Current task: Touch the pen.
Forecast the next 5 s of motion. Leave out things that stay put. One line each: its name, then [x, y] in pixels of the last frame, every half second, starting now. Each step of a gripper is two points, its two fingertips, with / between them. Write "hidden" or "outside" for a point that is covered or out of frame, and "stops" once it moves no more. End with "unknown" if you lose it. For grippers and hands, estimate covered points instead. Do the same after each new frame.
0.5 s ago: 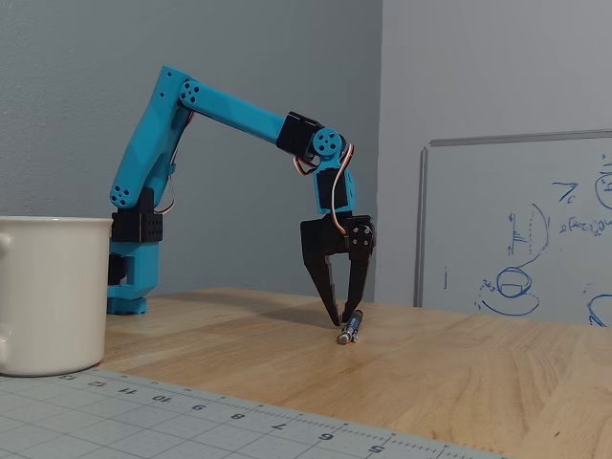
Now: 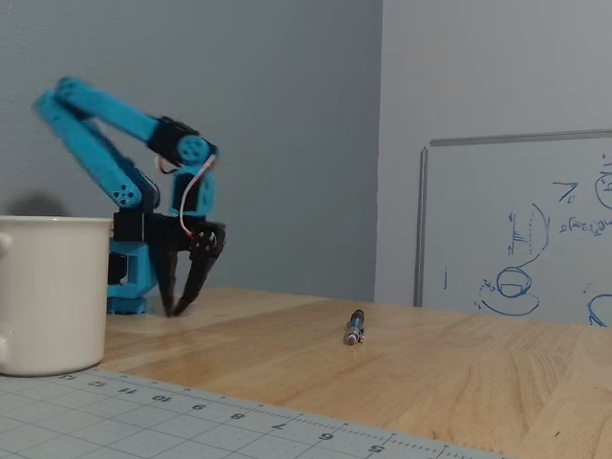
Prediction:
gripper: [173, 319]/[173, 319] [228, 306]/[228, 305] [233, 281]/[234, 281] [310, 229]/[310, 229] [383, 312]/[384, 312] [366, 317]/[366, 317] [358, 295]/[358, 295] [355, 303]/[355, 303] [355, 316]/[355, 316] stops

